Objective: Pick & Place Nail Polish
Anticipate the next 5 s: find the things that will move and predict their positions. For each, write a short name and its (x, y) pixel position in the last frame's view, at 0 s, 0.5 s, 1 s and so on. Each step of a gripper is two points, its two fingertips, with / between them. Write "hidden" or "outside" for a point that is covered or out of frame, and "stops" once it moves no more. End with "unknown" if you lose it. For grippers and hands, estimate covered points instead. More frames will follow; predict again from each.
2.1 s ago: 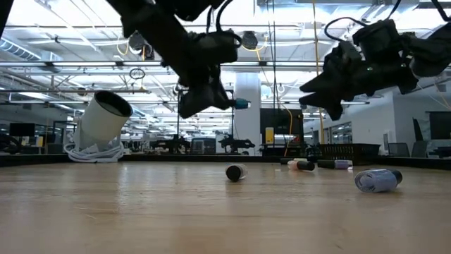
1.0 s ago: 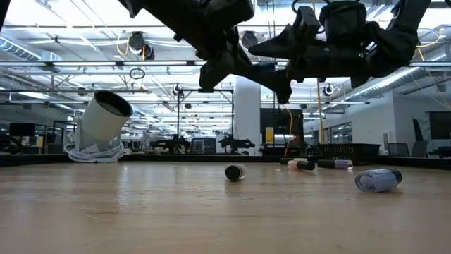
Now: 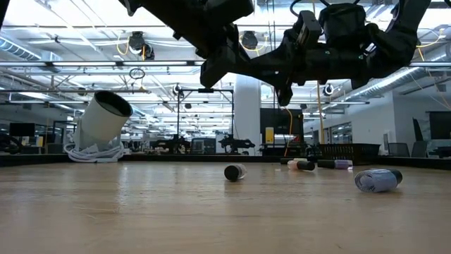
teal nail polish bottle: hidden hidden (261, 90) (267, 99) (273, 109) hidden hidden hidden hidden hidden hidden
robot's left gripper: (252, 68)/(253, 71) (254, 60)/(258, 66) (258, 49)/(272, 45) (231, 23)/outside (202, 48)/(198, 27) (191, 68)/(191, 51) (191, 71)/(192, 55) (191, 72)/(192, 55) (191, 72)/(192, 56) (191, 71)/(193, 51) (194, 64)/(193, 33)
robot's right gripper: (252, 64)/(252, 69) (252, 63)/(252, 68) (254, 78)/(253, 82) (259, 103)/(260, 106) (280, 104)/(281, 106) (322, 110)/(324, 111) (347, 118)/(350, 117) (348, 125)/(351, 125) (349, 132)/(357, 130) (307, 114)/(310, 118) (299, 85)/(296, 92)

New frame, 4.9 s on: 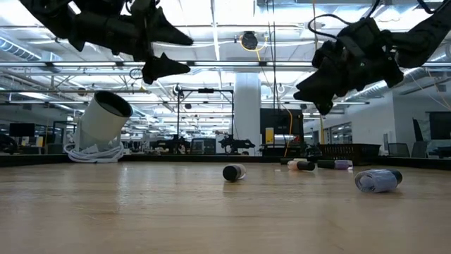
pale pink nail polish bottle: (235, 172) (234, 172) (234, 172) (235, 172) (243, 172) (246, 171) (246, 171) (246, 171) (246, 171) (248, 170) (220, 114)
robot's left gripper: (192, 69)/(194, 44) (214, 59)/(217, 22) (225, 141)/(261, 125) (191, 167)/(229, 163) (215, 164)/(253, 153) (226, 161)/(235, 167) (238, 162)/(237, 171) (235, 181)/(238, 188) (224, 186)/(223, 193) (230, 185)/(230, 188) (222, 115)/(222, 122)
robot's right gripper: (298, 87)/(297, 94) (297, 80)/(294, 86) (294, 70)/(290, 76) (291, 65)/(288, 70) (290, 60)/(288, 65) (290, 59)/(288, 65) (290, 59)/(288, 65) (290, 58)/(288, 64) (290, 58)/(288, 64) (290, 59)/(288, 65) (288, 66)/(287, 72)

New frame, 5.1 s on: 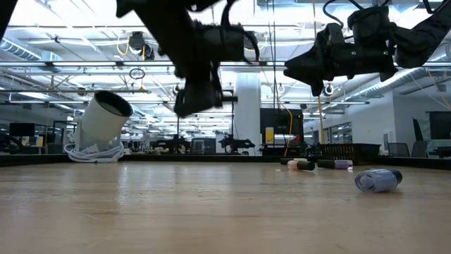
pale pink nail polish bottle: (214, 99) (218, 71) (228, 69) hidden hidden hidden hidden hidden (263, 104) (294, 95) hidden
robot's left gripper: (221, 96)/(220, 104) (224, 69)/(224, 76) (235, 66)/(236, 73) (232, 71)/(233, 77) (246, 67)/(247, 72) (250, 60)/(251, 66) (250, 60)/(251, 67) (251, 43)/(262, 56) (219, 56)/(216, 49) (175, 66)/(174, 53) (147, 85)/(150, 73)
robot's right gripper: (287, 67)/(286, 73) (272, 79)/(272, 85) (253, 73)/(252, 86) (255, 61)/(251, 81) (244, 56)/(242, 75) (244, 60)/(243, 73) (244, 63)/(243, 69) (247, 84)/(247, 88) (254, 100)/(254, 104) (282, 91)/(283, 94) (320, 98)/(322, 100)

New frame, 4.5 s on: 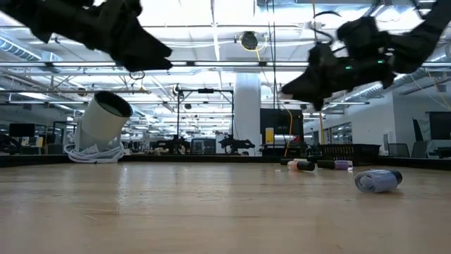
robot's left gripper: (175, 66)/(174, 53) (147, 85)/(150, 73) (146, 88)/(150, 76) (146, 89)/(150, 77) (146, 89)/(150, 76) (146, 90)/(150, 75) (146, 90)/(150, 75) (146, 90)/(151, 75) (146, 91)/(150, 76) (144, 96)/(149, 81) (144, 97)/(149, 82)
robot's right gripper: (282, 91)/(283, 94) (320, 98)/(322, 100) (343, 123)/(347, 123) (343, 125)/(350, 126) (333, 120)/(340, 122) (322, 112)/(321, 117) (326, 122)/(325, 125) (340, 100)/(326, 107) (402, 129)/(361, 133) (403, 161)/(366, 160) (387, 161)/(377, 161)

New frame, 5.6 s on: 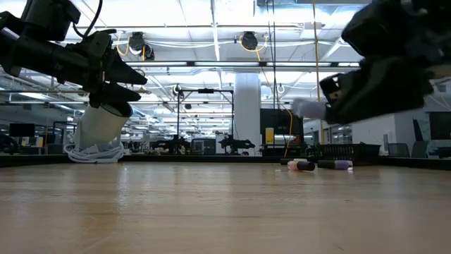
lavender-gray nail polish bottle: (321, 111) hidden hidden hidden hidden hidden hidden (325, 52) (320, 80) (312, 127) (345, 136)
robot's right gripper: (337, 108)/(332, 109) outside outside outside outside outside outside outside (316, 128)/(315, 129) (311, 138)/(313, 138) (360, 133)/(363, 133)

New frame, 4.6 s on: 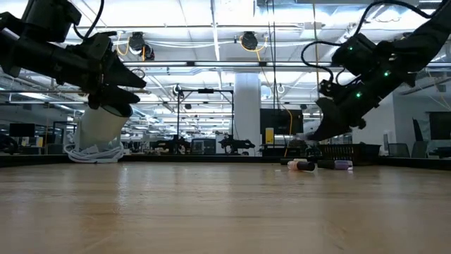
lavender-gray nail polish bottle: (311, 136) (354, 135) hidden hidden hidden hidden hidden hidden hidden hidden hidden
purple nail polish bottle: (335, 164) (335, 164) (335, 164) (335, 164) (335, 164) (335, 164) (335, 164) (335, 165) (326, 151) (302, 117) (283, 94)
robot's left gripper: (143, 99)/(148, 85) (143, 100)/(148, 85) (143, 99)/(148, 85) (143, 99)/(148, 85) (143, 99)/(148, 85) (143, 99)/(148, 84) (143, 98)/(148, 84) (143, 98)/(148, 84) (143, 99)/(148, 84) (145, 95)/(150, 78) (184, 86)/(186, 60)
robot's right gripper: (316, 136)/(318, 136) (363, 133)/(365, 132) (356, 131)/(363, 130) (324, 117)/(326, 121) (345, 142)/(343, 141) (349, 152)/(348, 152) (344, 161)/(344, 159) (350, 175)/(349, 173) (334, 161)/(332, 162) (307, 113)/(303, 117) (280, 89)/(278, 89)

